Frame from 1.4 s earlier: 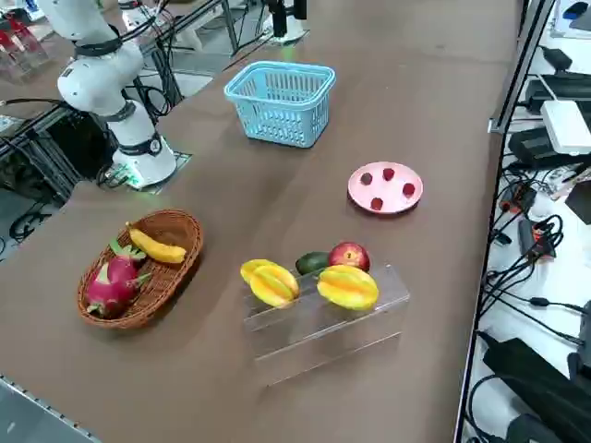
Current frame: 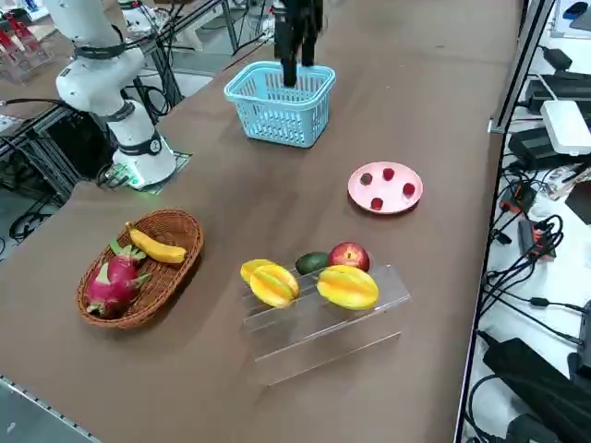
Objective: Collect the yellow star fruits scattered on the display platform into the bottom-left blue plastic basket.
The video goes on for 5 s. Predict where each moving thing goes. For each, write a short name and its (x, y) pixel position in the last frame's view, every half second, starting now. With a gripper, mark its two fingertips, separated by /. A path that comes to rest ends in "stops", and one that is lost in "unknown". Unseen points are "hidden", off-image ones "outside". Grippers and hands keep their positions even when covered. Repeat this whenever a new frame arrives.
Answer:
large yellow star fruit: (348, 287) (348, 287) (348, 287) (348, 287) (348, 287) (348, 287) (349, 287) (352, 288) (351, 265) (344, 207) (332, 135)
gripper: (289, 82)/(308, 64) (296, 169)/(310, 142) (314, 226)/(323, 195) (320, 273)/(333, 236) (316, 299)/(333, 258) (328, 298)/(343, 259) (331, 298)/(344, 265) (340, 287)/(344, 277) (338, 278)/(342, 268) (337, 180)/(342, 172) (333, 110)/(338, 104)

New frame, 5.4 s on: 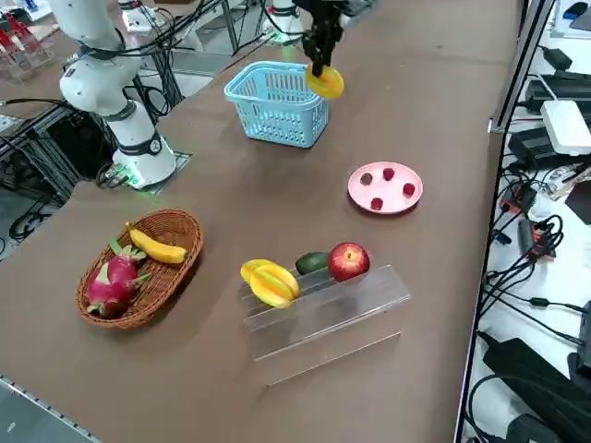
large yellow star fruit: (324, 81) (305, 93) (285, 104) (271, 113) stops
yellow star fruit: (274, 285) (274, 285) (274, 285) (274, 285) (274, 285) (274, 285) (274, 285) (274, 285) (275, 285) (276, 283) (278, 270)
gripper: (320, 74)/(325, 70) (293, 57)/(297, 54) (281, 59)/(288, 54) (280, 67)/(301, 53) (278, 117)/(300, 99) (260, 207)/(283, 180) (224, 286)/(257, 252) (249, 298)/(281, 265) (250, 309)/(282, 276) (256, 303)/(287, 272) (266, 291)/(277, 280)

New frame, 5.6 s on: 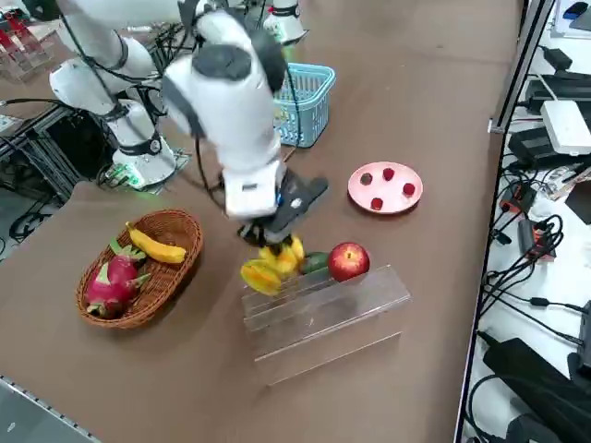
yellow star fruit: (282, 254) (283, 157) (283, 88) (282, 102) (280, 115) (281, 120) (283, 123) stops
gripper: (278, 253)/(285, 247) (285, 138)/(291, 135) (284, 73)/(289, 72) (281, 61)/(286, 59) (274, 70)/(286, 66) (274, 64)/(293, 55) (264, 149)/(286, 134) (258, 217)/(279, 197) (254, 242)/(278, 218) (232, 277)/(258, 249) (238, 277)/(264, 250)

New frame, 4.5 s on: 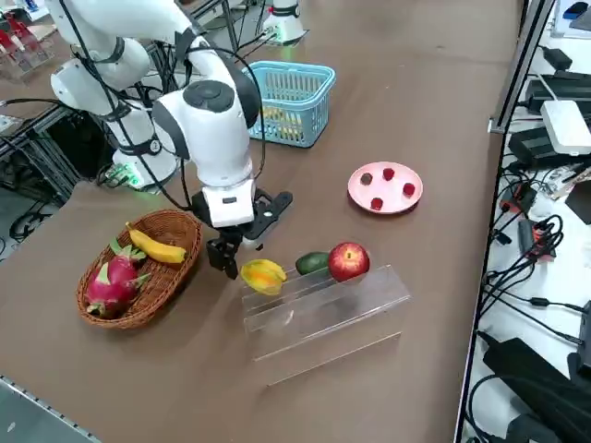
yellow star fruit: (263, 276) (263, 276) (263, 276) (264, 269) (265, 254) (267, 240) (272, 203) (281, 144) (290, 85) (293, 83) (293, 101)
gripper: (232, 277)/(258, 249) (238, 277)/(264, 250) (240, 283)/(265, 256) (245, 280)/(260, 263) (252, 274)/(257, 269) (251, 261)/(256, 256) (272, 172)/(277, 168) (293, 89)/(298, 87) (292, 60)/(296, 58) (280, 64)/(284, 63) (278, 65)/(287, 62)

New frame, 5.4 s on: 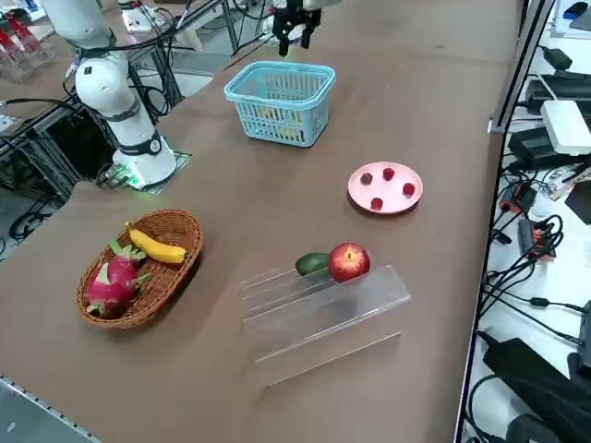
gripper: (285, 54)/(307, 47) (295, 51)/(320, 40) (261, 55)/(287, 38) (236, 24)/(261, 8) (240, 28)/(263, 12) (255, 31)/(274, 16) (258, 29)/(278, 14) (261, 29)/(282, 14) (273, 31)/(295, 15) stops

